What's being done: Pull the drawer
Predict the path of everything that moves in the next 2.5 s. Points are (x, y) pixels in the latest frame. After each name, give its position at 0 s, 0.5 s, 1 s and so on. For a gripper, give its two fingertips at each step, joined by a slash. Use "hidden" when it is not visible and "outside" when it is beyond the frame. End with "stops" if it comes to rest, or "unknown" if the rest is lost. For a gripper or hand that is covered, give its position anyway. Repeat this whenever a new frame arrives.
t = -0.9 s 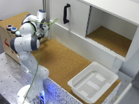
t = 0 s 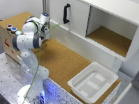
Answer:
wooden drawer: (34, 44) (34, 44) (34, 44) (34, 44) (35, 45) (37, 46)
gripper: (43, 39)/(38, 34) (43, 40)/(39, 35) (43, 39)/(40, 36) (42, 38)/(41, 37) (43, 39)/(42, 38) (45, 41)/(44, 39)

